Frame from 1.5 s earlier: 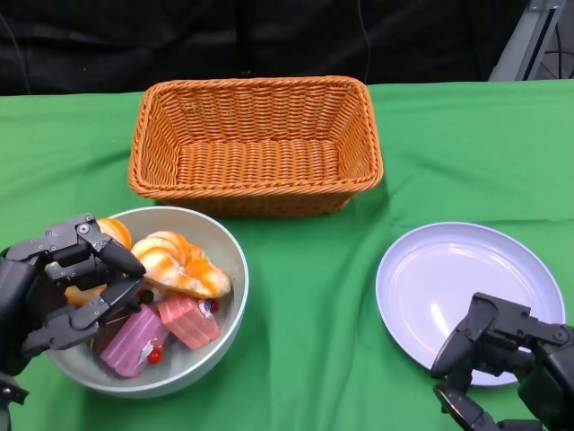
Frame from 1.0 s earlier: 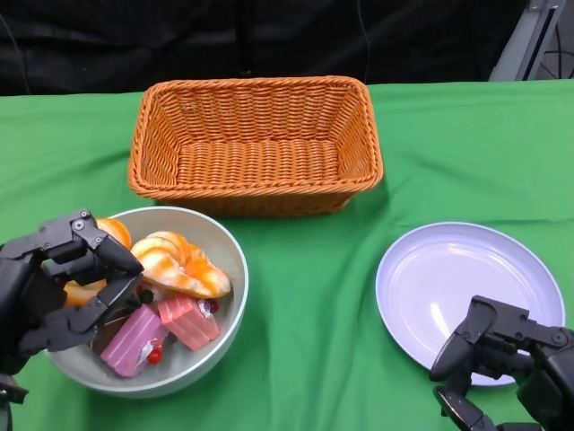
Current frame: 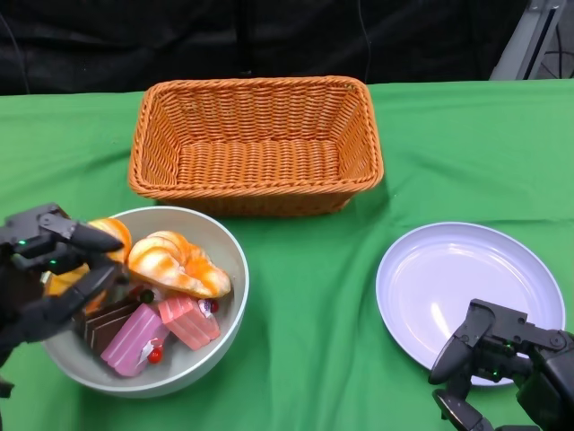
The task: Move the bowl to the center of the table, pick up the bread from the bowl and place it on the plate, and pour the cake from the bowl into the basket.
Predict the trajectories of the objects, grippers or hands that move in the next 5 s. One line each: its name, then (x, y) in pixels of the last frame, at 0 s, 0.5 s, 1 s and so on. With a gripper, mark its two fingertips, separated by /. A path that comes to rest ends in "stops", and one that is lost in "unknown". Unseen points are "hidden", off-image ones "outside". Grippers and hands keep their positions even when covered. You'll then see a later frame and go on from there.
grey bowl: (142, 302) (142, 302) (142, 302) (142, 302) (142, 302) (142, 302) (154, 302) (194, 298) (220, 296) (250, 298) (280, 301)
orange and white striped bread: (177, 266) (177, 266) (177, 266) (177, 266) (177, 266) (177, 266) (186, 263) (210, 256) (226, 255) (252, 257) (278, 259)
golden ring bread: (87, 270) (87, 270) (87, 270) (87, 270) (87, 270) (88, 271) (98, 276) (135, 289) (163, 294) (193, 297) (224, 301)
bright pink cake with red cherry: (135, 340) (135, 340) (135, 340) (135, 340) (135, 340) (136, 341) (150, 342) (197, 340) (224, 338) (253, 341) (281, 345)
salmon cake with purple berry: (189, 321) (189, 321) (189, 321) (189, 321) (189, 321) (190, 321) (201, 318) (238, 304) (259, 298) (284, 299) (309, 301)
chocolate cake: (108, 325) (108, 325) (108, 325) (108, 325) (108, 325) (109, 326) (120, 330) (159, 337) (185, 338) (214, 342) (242, 345)
yellow cake with green berry: (151, 290) (151, 290) (151, 290) (151, 290) (151, 290) (151, 290) (160, 291) (188, 292) (210, 291) (236, 294) (262, 297)
left gripper: (118, 268)/(122, 245) (65, 268)/(75, 236) (11, 269)/(27, 227) (6, 257)/(20, 233) (13, 241)/(23, 242) (18, 231)/(36, 250) (40, 230)/(70, 255) (74, 244)/(99, 278) (103, 252)/(123, 286) (137, 262)/(156, 290) (171, 272)/(188, 295)
right gripper: (435, 392)/(430, 381) (432, 394)/(428, 383) (429, 396)/(426, 385) (427, 399)/(423, 388) (425, 402)/(420, 391) (423, 405)/(418, 394) (420, 407)/(416, 396) stops

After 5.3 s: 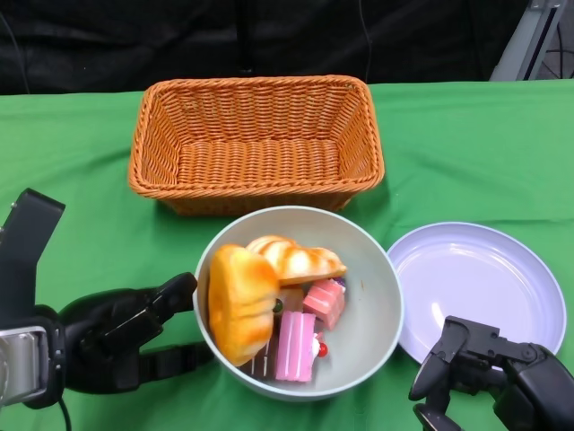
golden ring bread: (242, 303) (238, 301) (233, 300) (229, 299) (229, 299) (229, 299) (229, 299) (229, 299) (229, 298) (230, 297) (230, 305)
left gripper: (192, 277)/(208, 298) (154, 256)/(167, 258) (115, 234)/(127, 219) (77, 213)/(86, 179) (88, 221)/(101, 202) (108, 237)/(122, 226) (117, 246)/(131, 236) (122, 251)/(137, 242) (124, 255)/(139, 246) (126, 258)/(142, 250) (129, 260)/(145, 253)
right gripper: (416, 408)/(411, 397) (416, 407)/(411, 396) (416, 407)/(411, 396) (416, 407)/(411, 395) (434, 382)/(411, 338) (405, 356)/(363, 272) (351, 329)/(311, 249) (303, 306)/(270, 239) (298, 303)/(268, 235) (293, 299)/(266, 232) (286, 290)/(261, 237)

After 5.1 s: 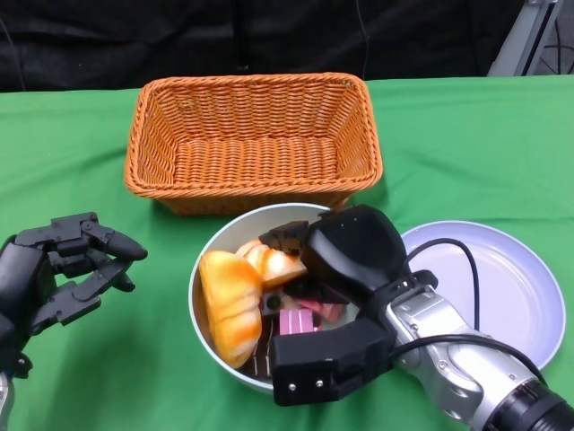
lavender plate: (470, 304) (470, 304) (470, 304) (470, 304) (470, 304) (470, 304) (469, 303) (468, 301) (465, 297) (460, 290) (455, 283)
orange and white striped bread: (283, 262) (273, 233) (300, 233) (386, 247) (441, 234) (469, 242) (463, 247) (448, 251) (438, 259) (432, 269) (426, 278)
golden ring bread: (231, 307) (223, 306) (251, 311) (296, 326) (321, 331) (321, 331) (316, 331) (309, 330) stops
left gripper: (130, 260)/(146, 254) (134, 261)/(150, 255) (131, 260)/(146, 254) (124, 254)/(139, 247) stops
right gripper: (284, 287)/(260, 238) (280, 251)/(266, 204) (314, 253)/(291, 201) (400, 270)/(377, 219) (454, 260)/(435, 208) (482, 264)/(460, 217) (475, 267)/(452, 223) (459, 269)/(435, 229) (449, 276)/(423, 224) (442, 287)/(414, 214) (435, 297)/(405, 204)

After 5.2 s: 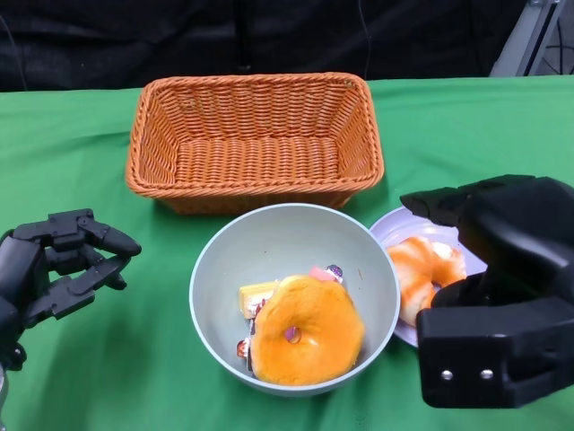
golden ring bread: (308, 330) (308, 330) (308, 330) (308, 330) (308, 330) (309, 331) (310, 332) (310, 326) (310, 295) (338, 246) (392, 255)
left gripper: (128, 257)/(140, 251) (131, 259)/(143, 252) (132, 260)/(145, 253) (133, 260)/(146, 253) (135, 261)/(148, 254) (136, 262)/(150, 256) (138, 263)/(152, 257) (139, 263)/(153, 258) (139, 264)/(153, 259) (137, 264)/(152, 259) (134, 265)/(149, 259)
right gripper: (432, 302)/(401, 199) (396, 304)/(359, 193) (346, 312)/(305, 217) (329, 321)/(285, 241) (321, 336)/(275, 262) (317, 331)/(276, 269) (313, 325)/(276, 277) (311, 314)/(279, 276) (317, 279)/(290, 241) (355, 229)/(329, 185) (410, 238)/(388, 195)

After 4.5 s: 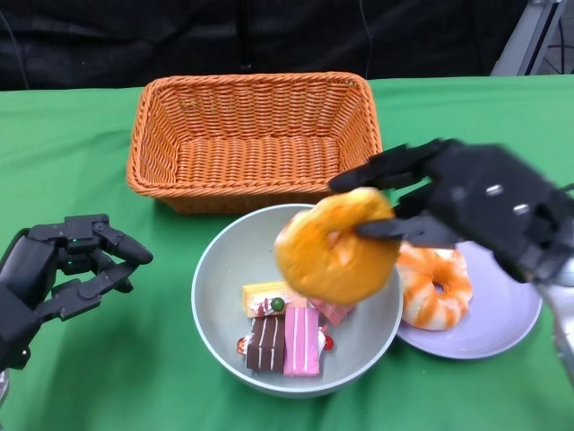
golden ring bread: (338, 246) (392, 255) (446, 264) (475, 270) (478, 282) (478, 295) (482, 295) (485, 286) (482, 278) stops
left gripper: (137, 264)/(152, 259) (134, 265)/(149, 259) (130, 265)/(146, 260) (130, 266)/(145, 261) (131, 267)/(146, 262) (131, 268)/(145, 263) (131, 268)/(145, 263) (132, 268)/(146, 264) (132, 268)/(146, 264) (132, 268)/(147, 264) (141, 284)/(160, 256)
right gripper: (355, 229)/(329, 185) (410, 238)/(388, 195) (464, 247)/(447, 204) (492, 254)/(478, 212) (493, 265)/(480, 224) (488, 277)/(477, 238) (489, 280)/(483, 231) (487, 280)/(489, 205) (471, 258)/(477, 174) (452, 242)/(449, 177) (450, 265)/(435, 238)

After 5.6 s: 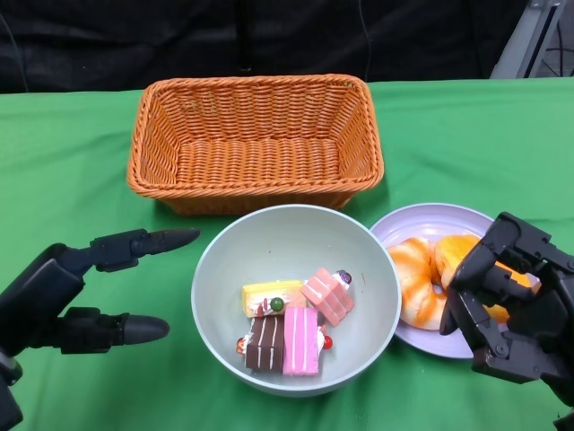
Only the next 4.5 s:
bright pink cake with red cherry: (302, 341) (302, 341) (302, 341) (302, 341) (302, 341) (302, 341) (302, 341) (298, 341) (301, 336) (307, 329)
salmon cake with purple berry: (327, 296) (327, 296) (327, 296) (327, 296) (327, 296) (327, 296) (327, 296) (323, 293) (322, 287) (321, 280)
left gripper: (168, 329)/(199, 233) (184, 350)/(231, 277) (201, 372)/(263, 321) (206, 372)/(259, 340) (204, 371)/(247, 352) (202, 374)/(246, 358) (206, 380)/(253, 366) (199, 394)/(252, 377) (202, 396)/(258, 375) (207, 397)/(268, 368)
right gripper: (450, 289)/(452, 286) (452, 285)/(453, 281) (453, 280)/(455, 276) (450, 281)/(452, 276) (448, 283)/(449, 278) (442, 286)/(445, 279) stops

